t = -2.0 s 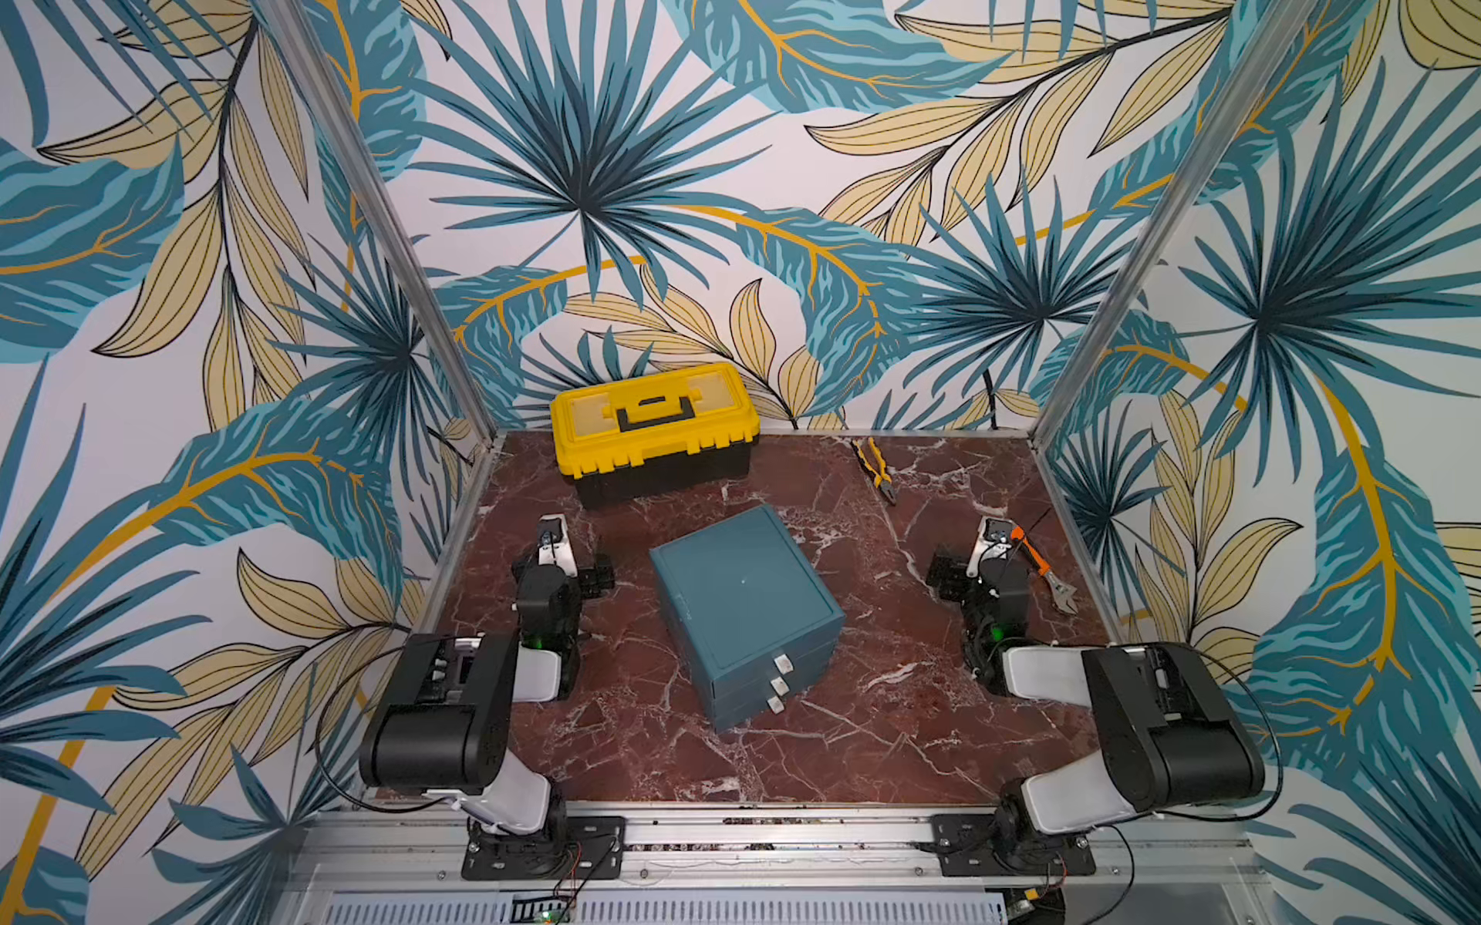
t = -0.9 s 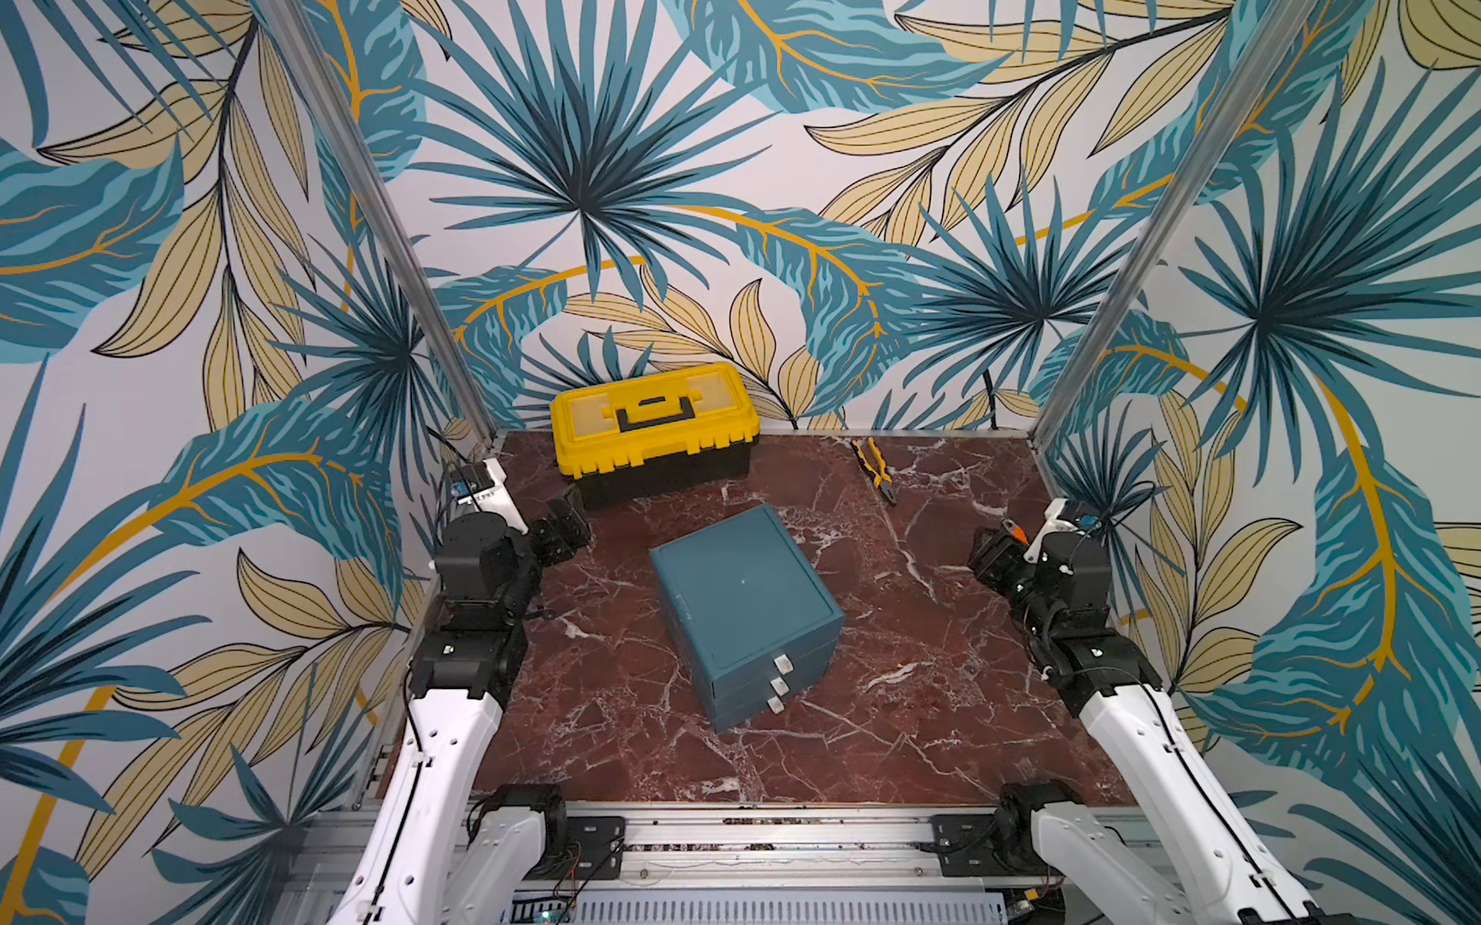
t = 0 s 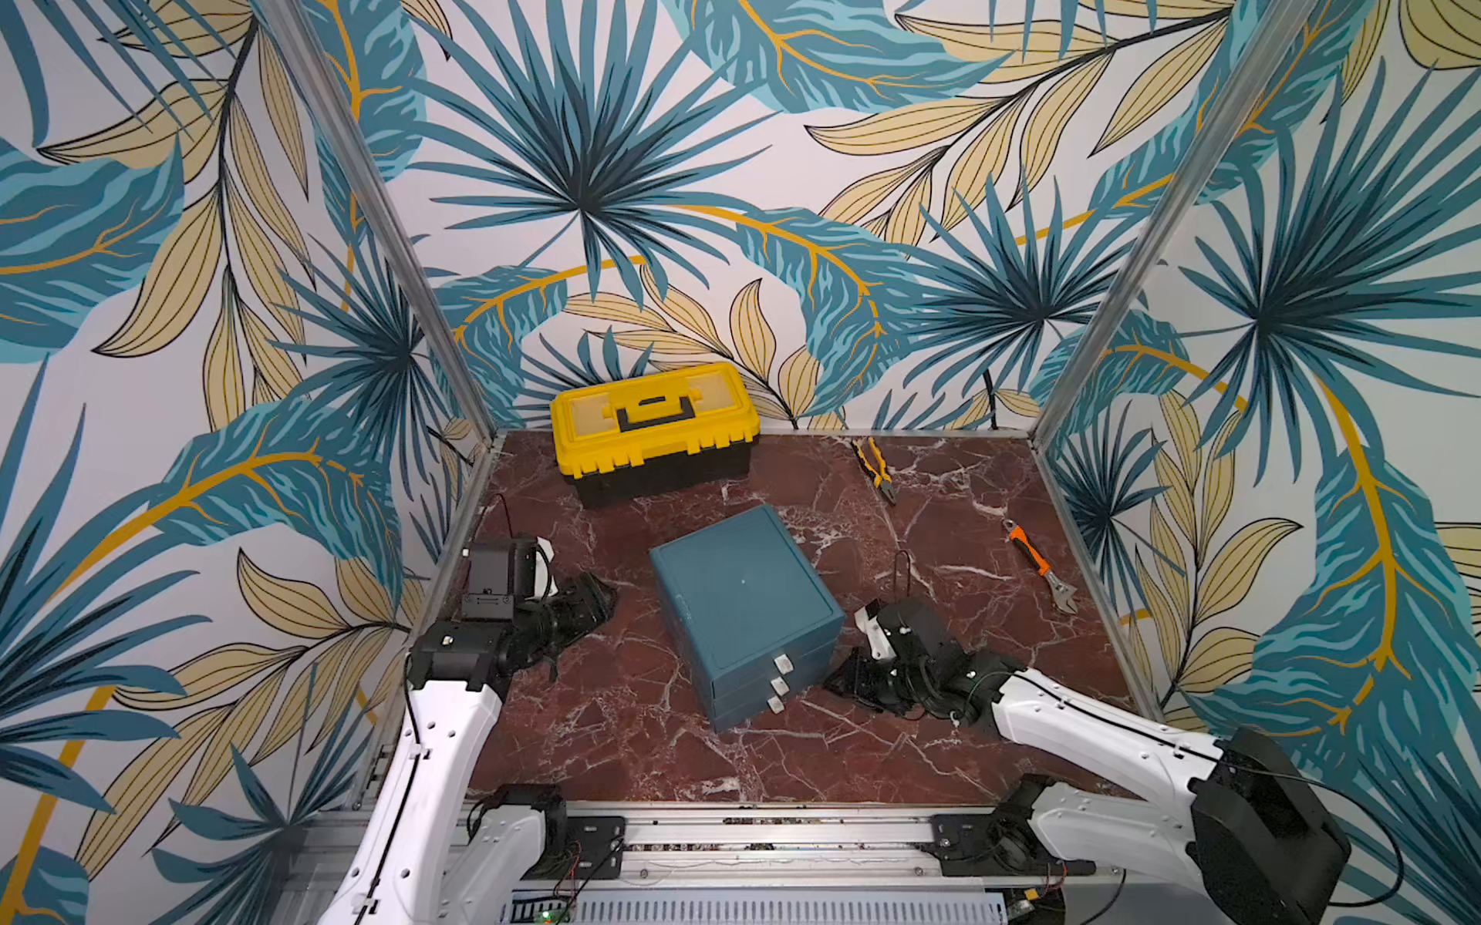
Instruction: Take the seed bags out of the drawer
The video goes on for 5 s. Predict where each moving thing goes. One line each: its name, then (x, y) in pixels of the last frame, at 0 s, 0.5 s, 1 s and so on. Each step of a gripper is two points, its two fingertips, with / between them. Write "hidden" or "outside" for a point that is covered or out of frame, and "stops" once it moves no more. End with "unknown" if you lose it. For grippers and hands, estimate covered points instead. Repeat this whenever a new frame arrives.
teal drawer cabinet: (743, 615) (721, 599) (698, 582) (680, 569) stops
teal drawer with pull tab: (745, 601) (724, 586) (702, 570) (685, 557) (685, 557) (685, 557) (685, 557) (685, 557) (696, 562) (728, 575) (745, 582)
robot's left gripper: (583, 618)/(616, 595) (568, 588)/(620, 555) (583, 567)/(635, 534) (563, 525)/(624, 505) (640, 504)/(701, 517) (662, 543)/(719, 559) stops
robot's right gripper: (825, 685)/(829, 687) (800, 658)/(805, 661) (764, 620)/(767, 623) (763, 600)/(773, 606) (793, 586)/(815, 595) (767, 574)/(784, 585) (755, 575)/(766, 585) (749, 574)/(755, 581) (755, 577)/(756, 578) (801, 606)/(801, 606) (822, 613)/(822, 614)

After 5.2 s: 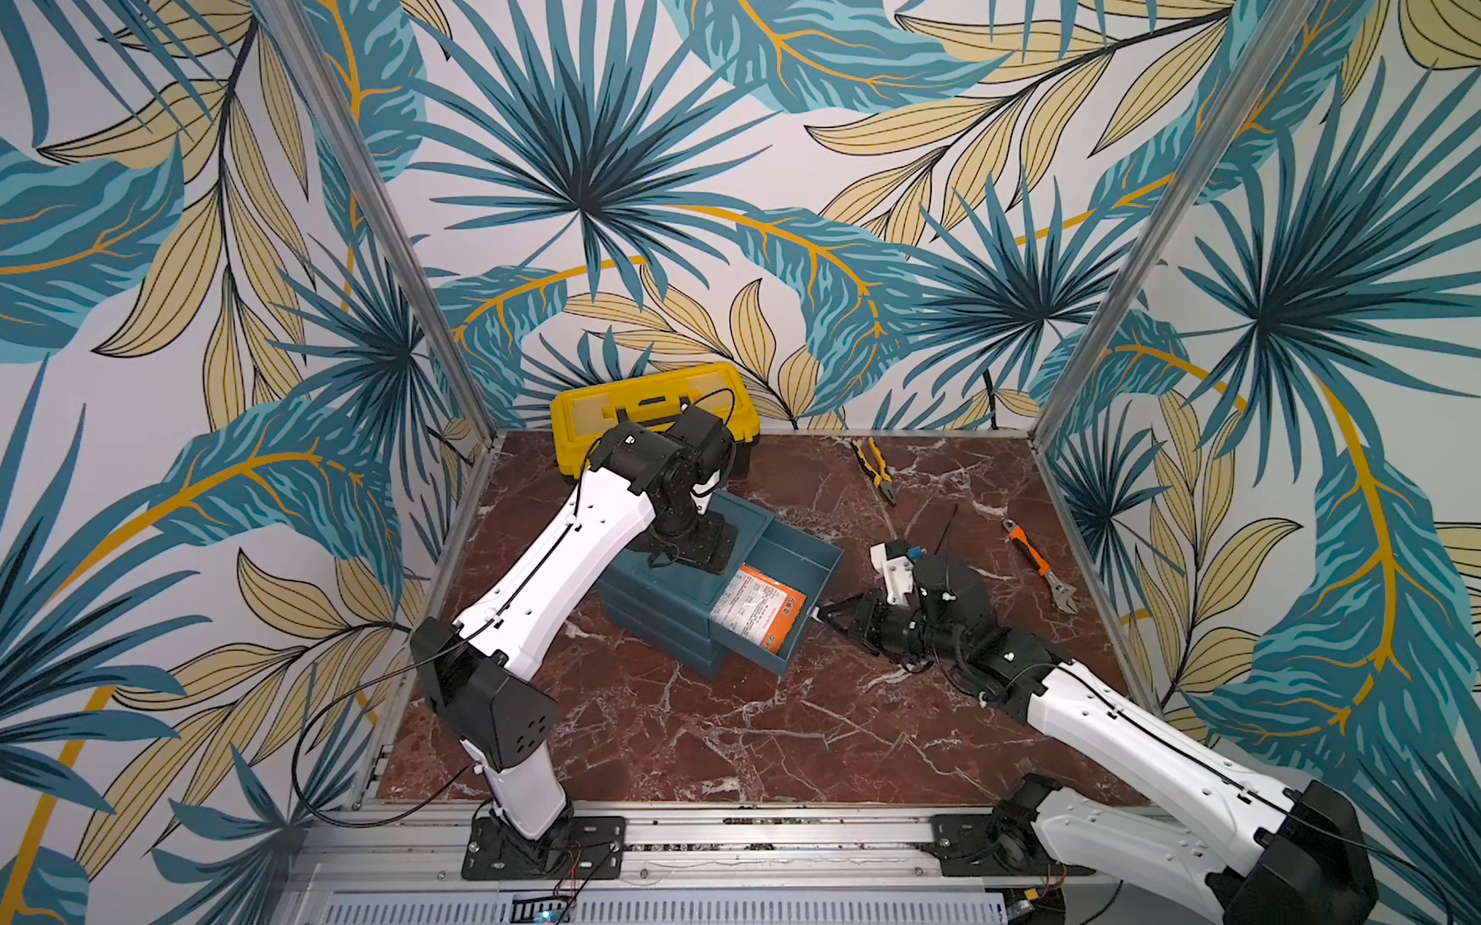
robot's left gripper: (660, 550)/(719, 567) (660, 550)/(719, 567) (660, 550)/(719, 565) (637, 552)/(705, 560) (591, 597)/(661, 580) (621, 586)/(681, 565) (626, 583)/(678, 562) stops
robot's right gripper: (821, 614)/(823, 615) (849, 615)/(875, 623) (804, 566)/(828, 554) (788, 563)/(812, 544) (769, 554)/(792, 536) (768, 573)/(787, 556) (759, 584)/(778, 569) (755, 578)/(774, 563) (751, 583)/(767, 569) stops

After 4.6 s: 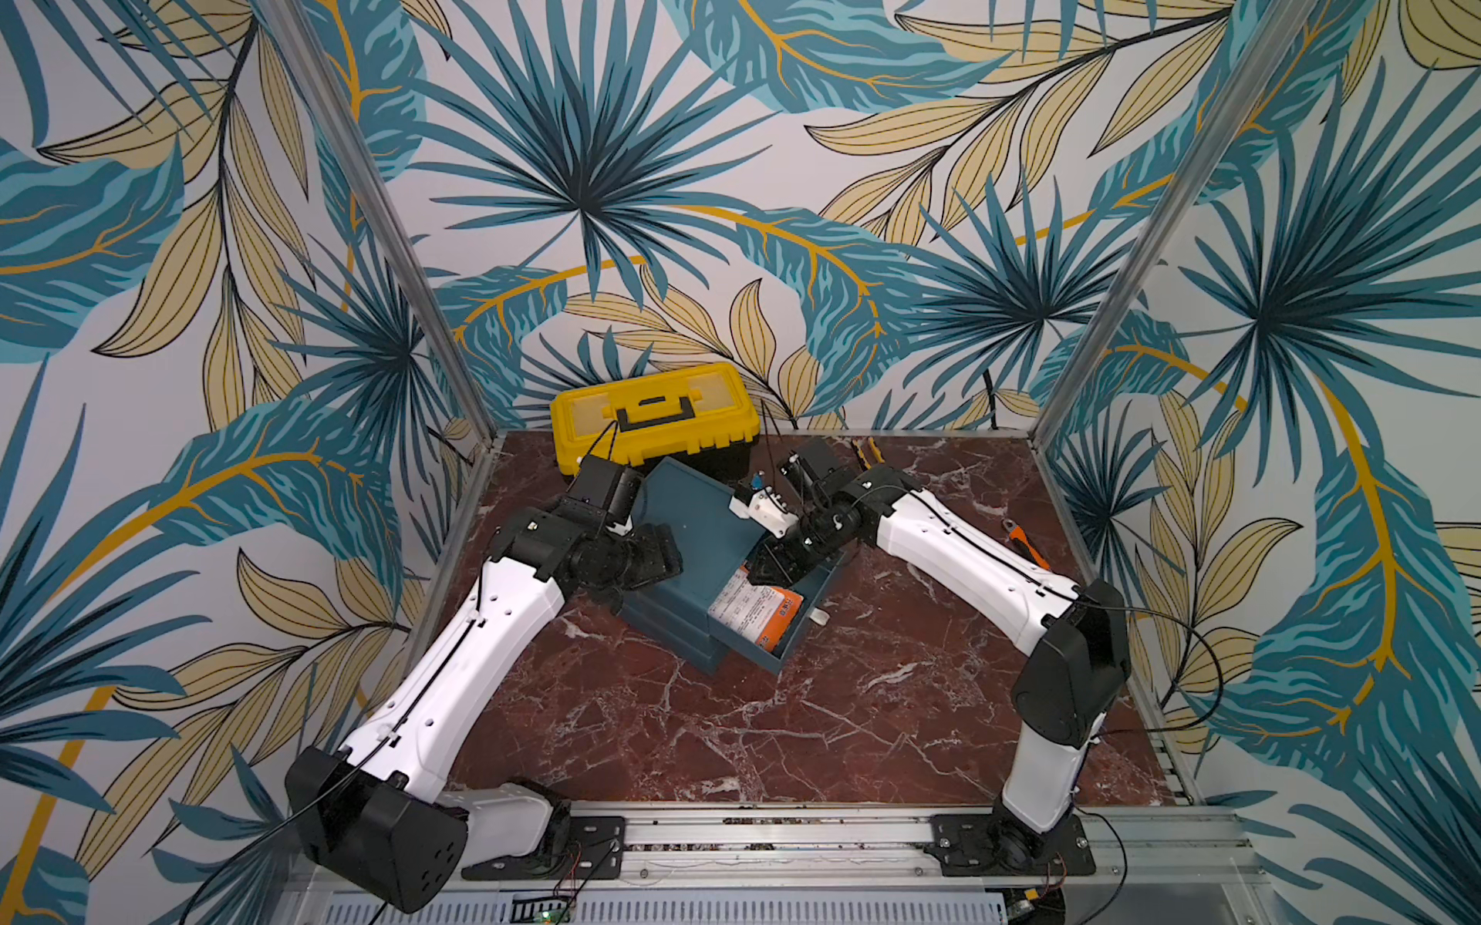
orange seed bag with white label: (752, 606) (754, 606) (754, 604) (756, 598) (761, 595) (771, 590) (786, 584) (818, 576) (850, 568) (865, 559) (875, 549)
robot's right gripper: (750, 581)/(756, 577) (753, 579)/(760, 574) (759, 575)/(759, 575) (759, 554)/(759, 554) (763, 551)/(763, 551) (785, 552)/(785, 552) (801, 546)/(801, 546) (823, 552)/(823, 552) (868, 542)/(868, 542) (942, 500)/(942, 500) (939, 510)/(940, 510)

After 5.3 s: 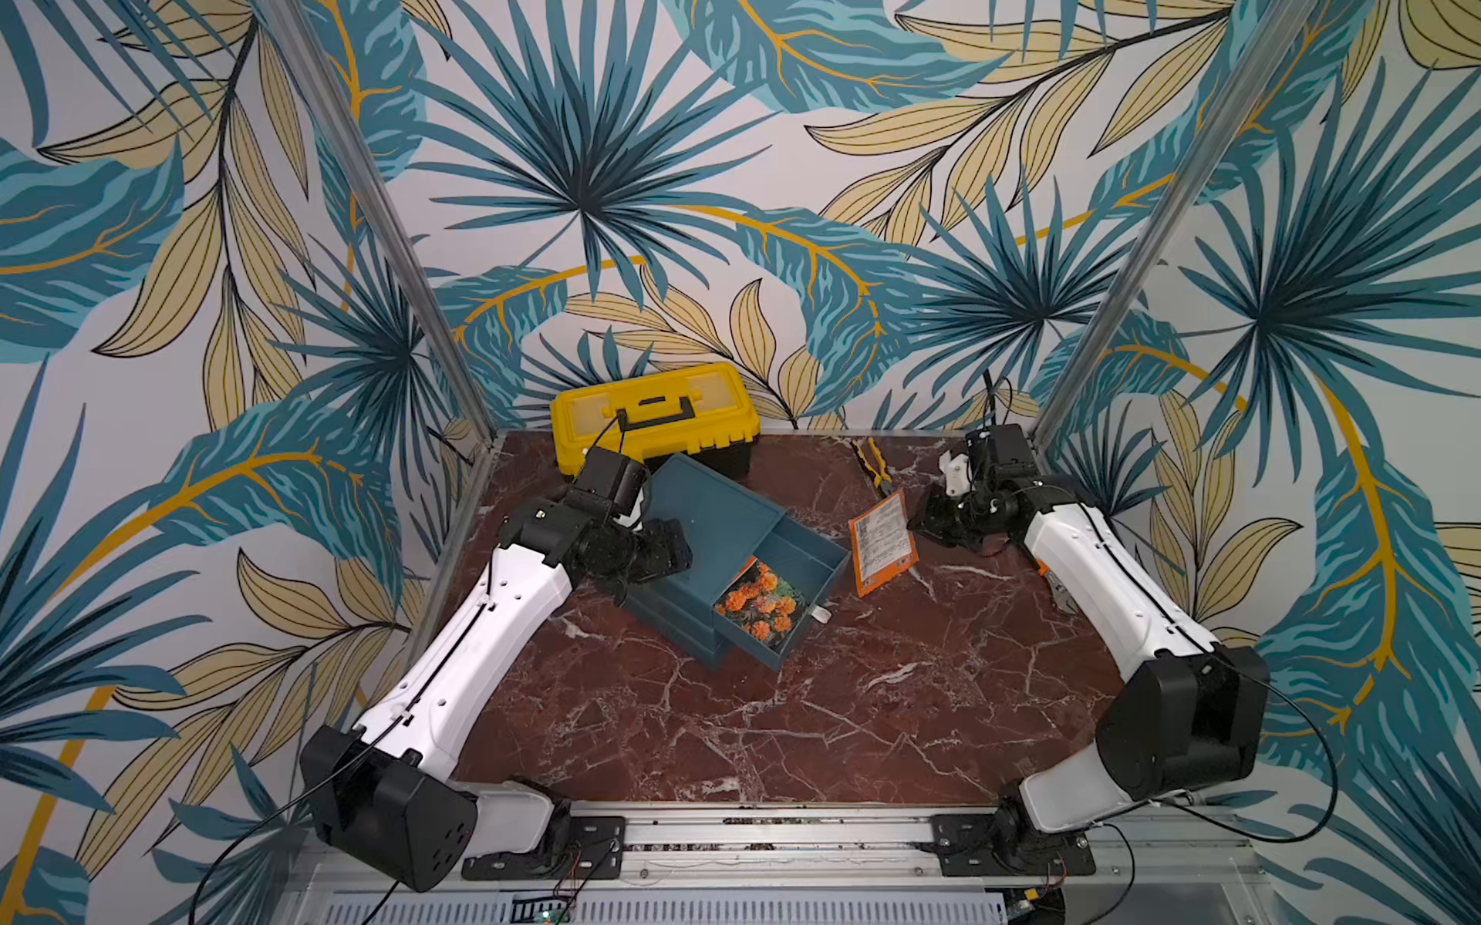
orange seed bag with white label: (882, 543) (868, 552) (855, 561) (848, 566) stops
robot's right gripper: (910, 526)/(910, 526) (882, 538)/(882, 539) (881, 552)/(881, 553) (890, 542)/(914, 550) (912, 473)/(936, 479) (838, 483)/(858, 480) (788, 547)/(806, 539) (773, 564)/(796, 549) (763, 572)/(784, 556) stops

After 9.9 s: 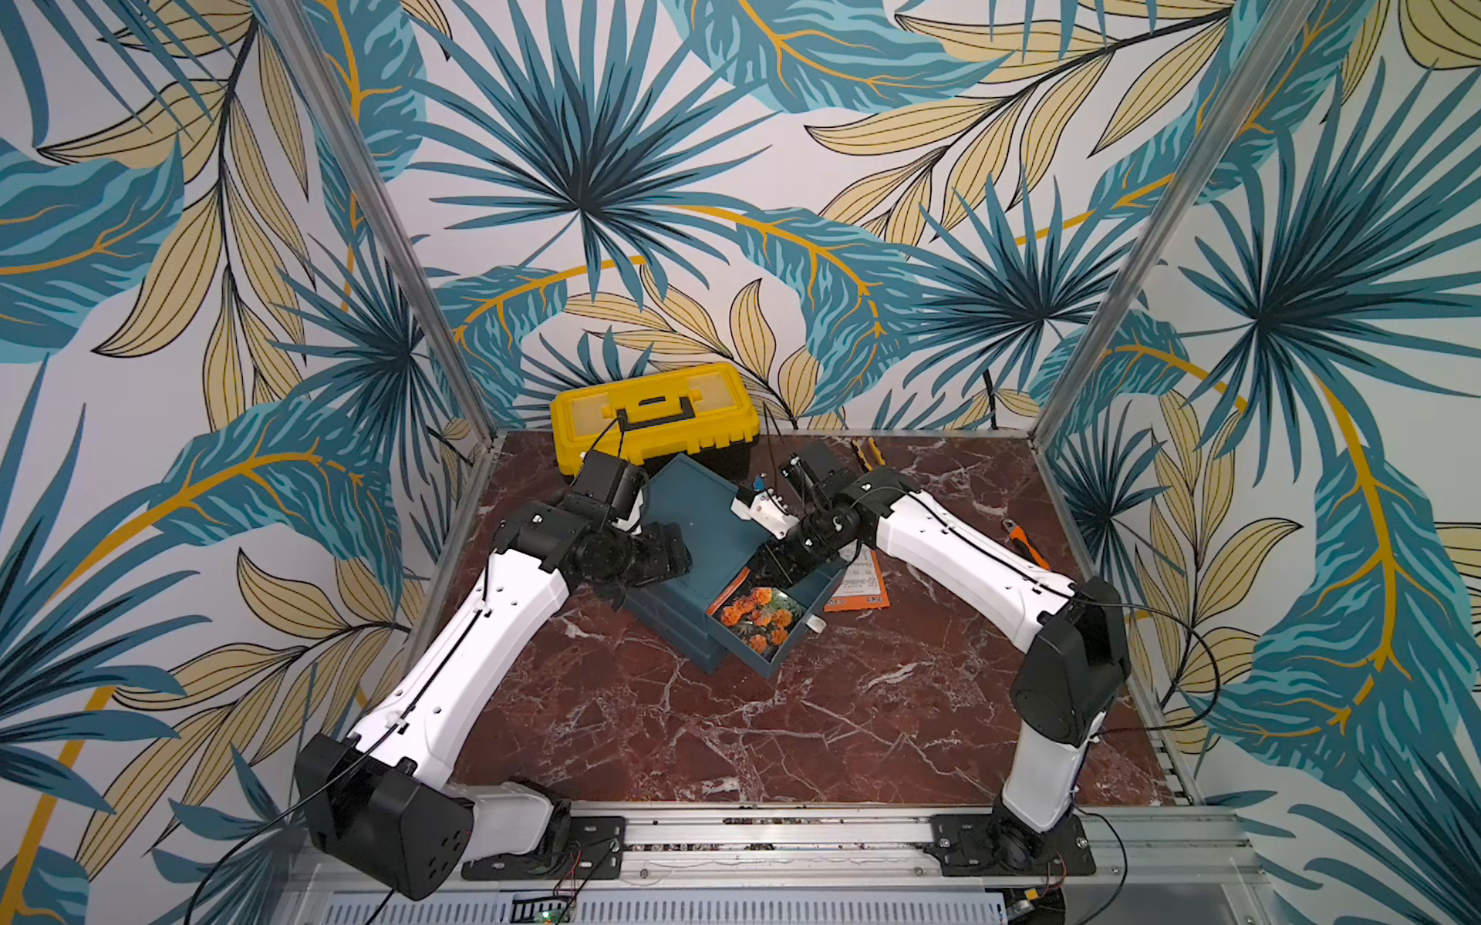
seed bag with orange flowers: (754, 610) (754, 610) (754, 606) (756, 604) (759, 597) (769, 591) (794, 586) (854, 553) (914, 501) (882, 524) (872, 534)
robot's right gripper: (750, 583)/(757, 578) (752, 582)/(752, 581) (752, 574)/(752, 574) (756, 566)/(756, 566) (767, 564)/(767, 564) (779, 555)/(780, 555) (811, 556)/(811, 556) (869, 536)/(869, 536) (947, 484)/(947, 484) (899, 510)/(899, 510) (893, 520)/(893, 520)

